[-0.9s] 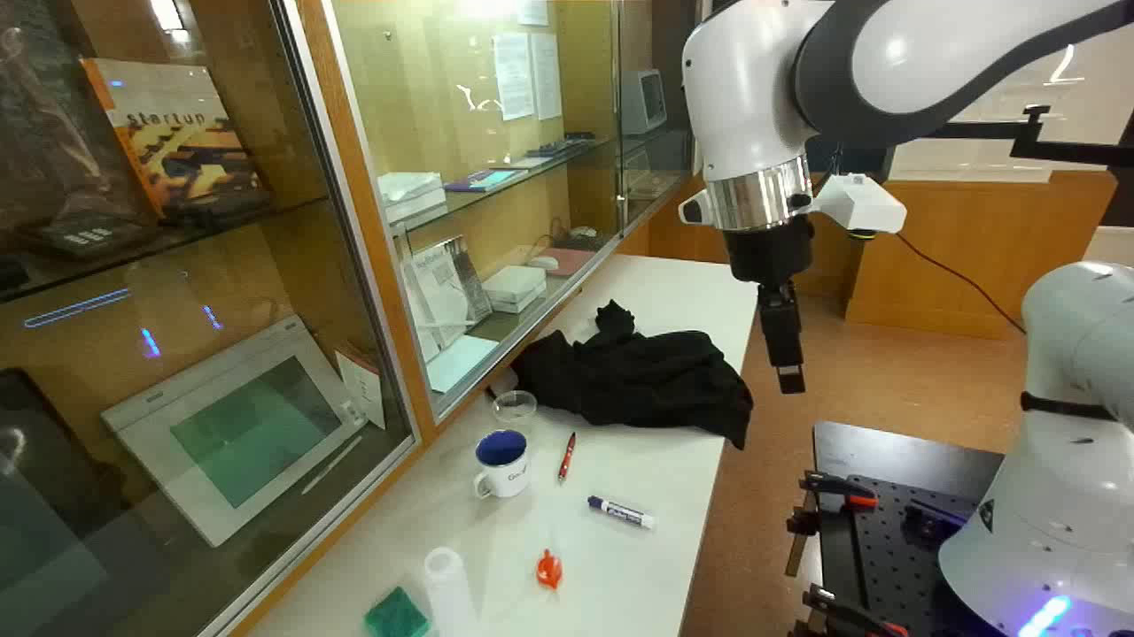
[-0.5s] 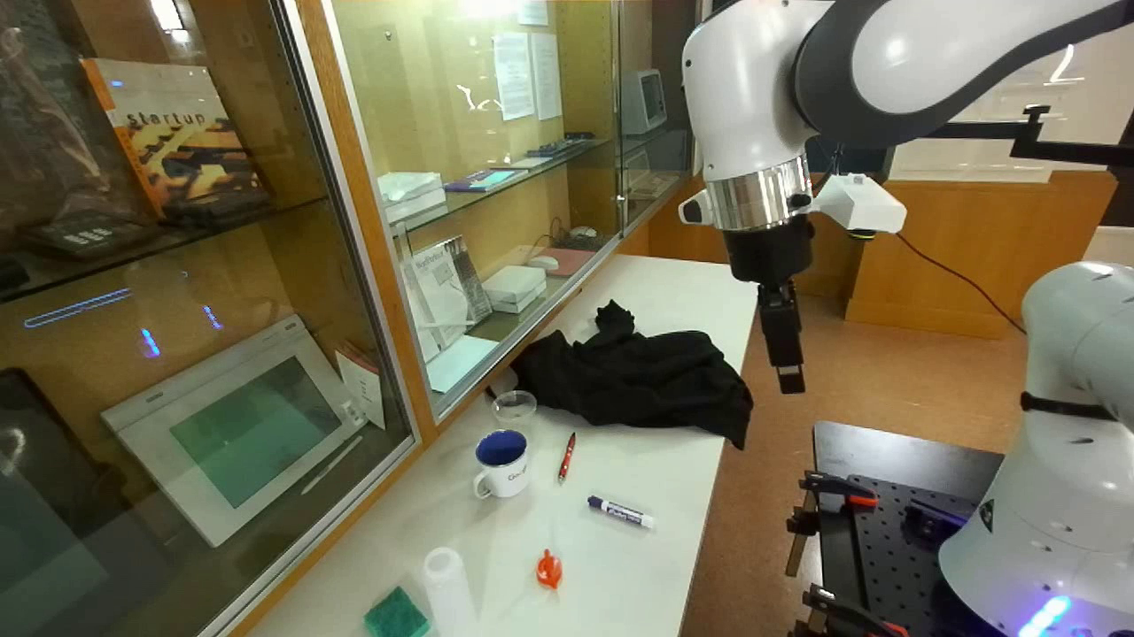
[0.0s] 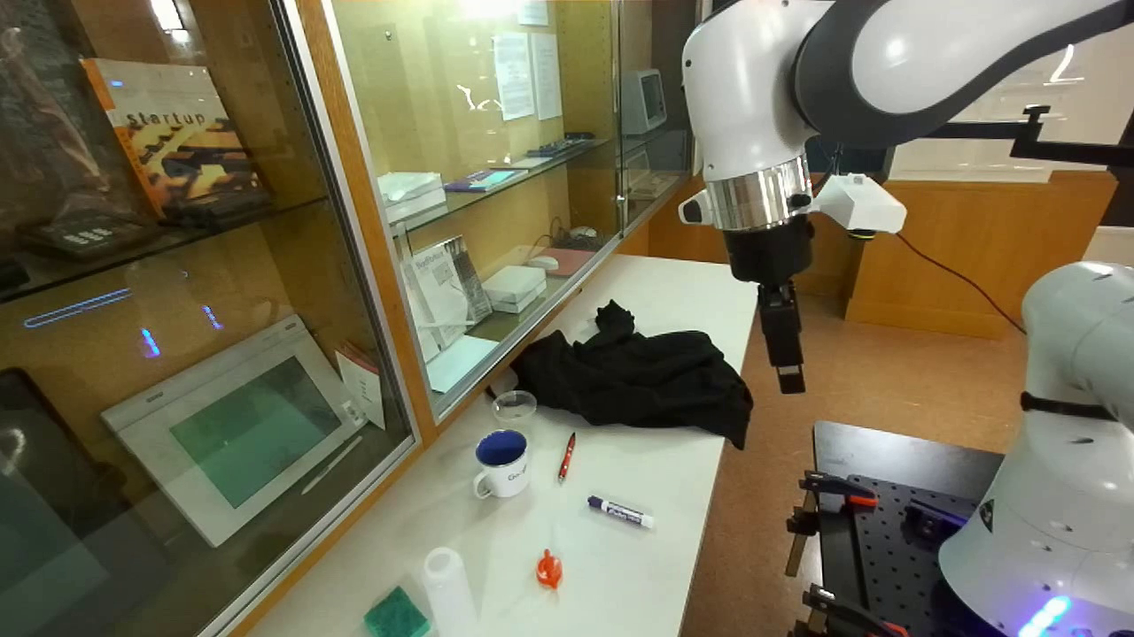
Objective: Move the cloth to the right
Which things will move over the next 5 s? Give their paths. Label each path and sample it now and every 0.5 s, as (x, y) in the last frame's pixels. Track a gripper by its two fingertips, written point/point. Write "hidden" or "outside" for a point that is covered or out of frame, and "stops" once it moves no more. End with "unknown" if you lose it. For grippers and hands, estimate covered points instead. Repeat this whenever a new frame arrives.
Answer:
gripper: (783, 349)/(789, 390) (782, 347)/(788, 388) (752, 322)/(754, 362) (705, 316)/(696, 350) (700, 318)/(688, 349) (662, 309)/(639, 336) (632, 310)/(601, 333) (614, 333)/(581, 353) (603, 356)/(571, 376) (602, 361)/(570, 381) (596, 368)/(564, 384)

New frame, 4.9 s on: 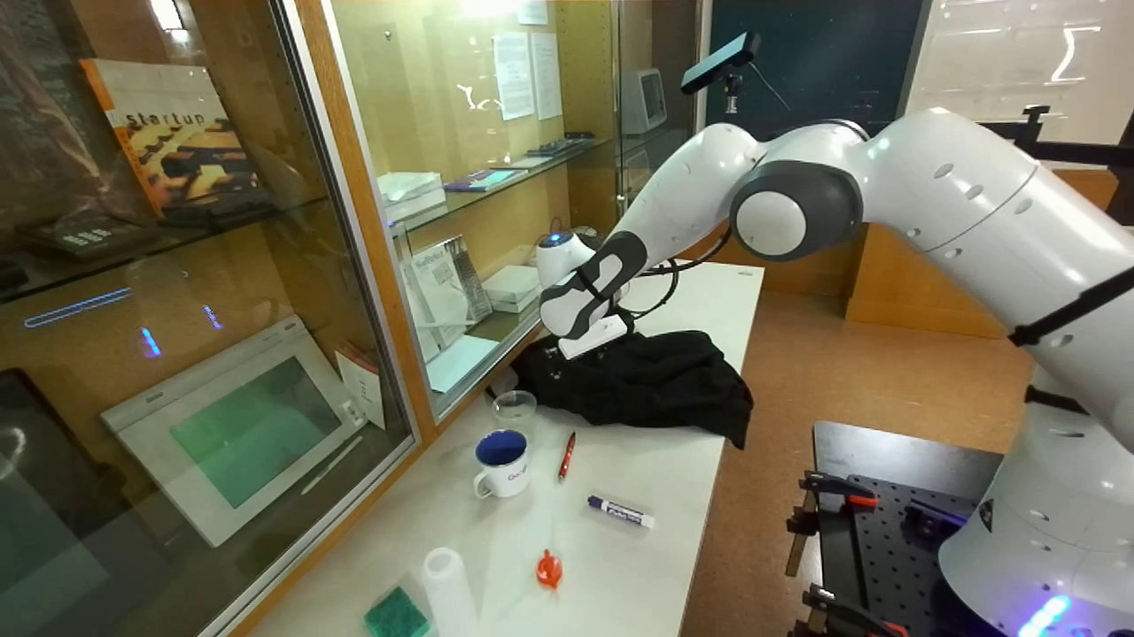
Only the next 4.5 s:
black cloth: (636, 375) (636, 375) (636, 375) (643, 372) (662, 363) (674, 357) (679, 355) stops
gripper: (595, 366)/(563, 382) (594, 382)/(571, 393) (583, 389)/(577, 392) (591, 378)/(588, 379) (624, 347)/(621, 347) (636, 333)/(633, 333) (646, 325)/(643, 325) (662, 323)/(659, 323) (655, 327)/(637, 327) (639, 323)/(605, 330)

